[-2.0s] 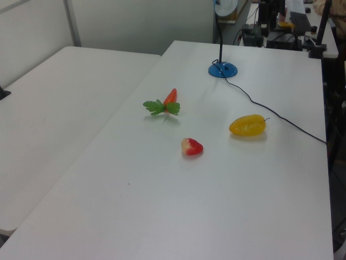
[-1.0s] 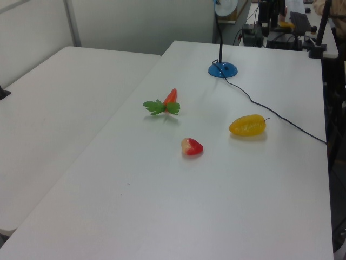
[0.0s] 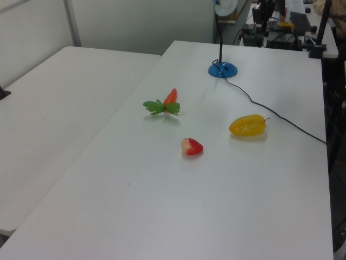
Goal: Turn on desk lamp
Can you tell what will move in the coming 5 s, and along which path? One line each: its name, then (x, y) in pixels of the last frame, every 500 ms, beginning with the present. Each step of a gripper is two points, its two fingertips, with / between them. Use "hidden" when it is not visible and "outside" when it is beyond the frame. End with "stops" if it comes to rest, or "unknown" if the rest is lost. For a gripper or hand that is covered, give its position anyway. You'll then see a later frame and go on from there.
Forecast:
gripper: (262, 31)/(259, 33) (249, 34)/(249, 34) (239, 37)/(238, 37) (235, 50)/(234, 50) (231, 57)/(231, 57) (230, 60)/(230, 60) (229, 63)/(229, 63) (227, 64)/(227, 64) stops

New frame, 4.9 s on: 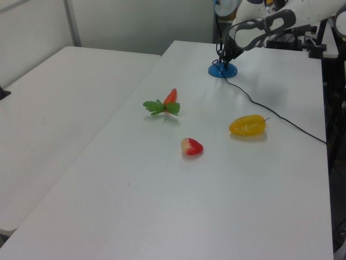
gripper: (225, 65)/(225, 65) (225, 63)/(224, 63) (224, 61)/(223, 61) (223, 63)/(223, 63) (224, 66)/(224, 66) (224, 66)/(224, 66) (225, 66)/(225, 66) (226, 66)/(226, 66) (225, 65)/(225, 65) (224, 60)/(224, 60) (241, 49)/(241, 49)

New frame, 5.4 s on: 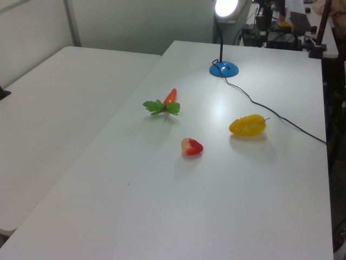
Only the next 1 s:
gripper: (264, 42)/(263, 42) (268, 35)/(265, 39) (270, 31)/(265, 37)

